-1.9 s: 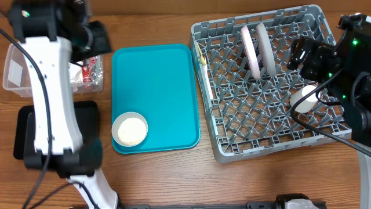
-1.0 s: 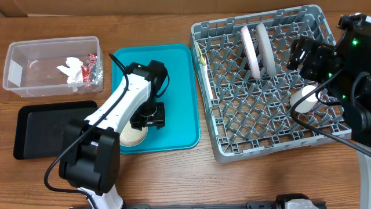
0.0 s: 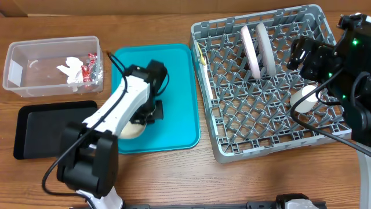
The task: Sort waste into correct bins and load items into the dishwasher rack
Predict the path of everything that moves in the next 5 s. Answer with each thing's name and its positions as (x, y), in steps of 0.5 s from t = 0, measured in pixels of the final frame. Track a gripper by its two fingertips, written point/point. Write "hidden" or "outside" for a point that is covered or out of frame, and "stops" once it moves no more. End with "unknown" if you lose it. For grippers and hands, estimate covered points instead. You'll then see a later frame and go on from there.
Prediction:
white bowl: (129, 122) (103, 112) (70, 125) (67, 125) (72, 116) (65, 118) (66, 119) (66, 119) (63, 123) (62, 124) (75, 115)
white rice: (130, 125) (103, 114) (69, 128) (65, 134) (73, 133) (71, 137) stops
robot's left gripper: (146, 123)/(146, 123) (118, 106)/(118, 106) (74, 120)/(74, 120) (74, 114)/(74, 114) (79, 110)/(79, 110) (72, 115)/(72, 115) (73, 116)/(73, 116) (73, 116)/(73, 115) (69, 120)/(69, 120) (67, 121)/(67, 121) (75, 118)/(75, 118)

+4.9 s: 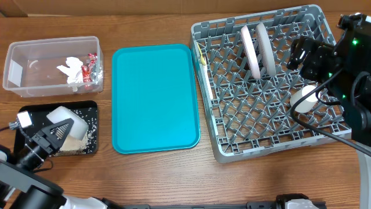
white bowl: (67, 124) (104, 80) (143, 26) (202, 39) (229, 51) (227, 56) (222, 71) (227, 75) (229, 77) stops
robot's left gripper: (72, 120)/(72, 120) (111, 97)/(111, 97) (150, 26)/(151, 26) (215, 47)/(215, 47) (234, 55)/(235, 55) (231, 61)/(231, 61) (227, 72)/(227, 72) (233, 77)/(233, 77) (234, 79)/(234, 79) stops

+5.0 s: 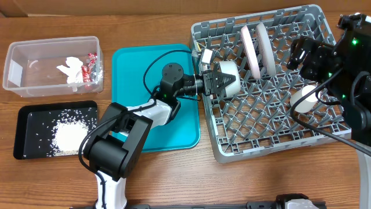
white bowl: (230, 79) (228, 81) (227, 80) (225, 81) (220, 84) stops
robot's left gripper: (235, 78)/(235, 78) (233, 81)/(234, 81) (227, 79)/(229, 79) (221, 80)/(223, 81) (214, 79)/(216, 79) (203, 72)/(204, 73) (184, 51)/(186, 57) (151, 56)/(173, 44) (86, 86)/(121, 76) (62, 106)/(102, 94) (62, 105)/(102, 93)

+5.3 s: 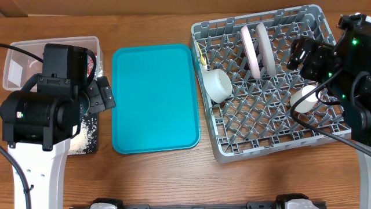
robot's left gripper: (63, 104)/(103, 92) (63, 104)/(103, 92) (63, 104)/(103, 92) (63, 104)/(103, 92) (63, 104)/(103, 92) (63, 104)/(103, 92) (63, 104)/(103, 92) (52, 93)/(94, 79) (55, 112)/(100, 109) (86, 122)/(120, 120) (93, 124)/(125, 122)
robot's right gripper: (293, 49)/(333, 57) (298, 39)/(339, 49) (296, 66)/(337, 68) (275, 116)/(308, 117) stops

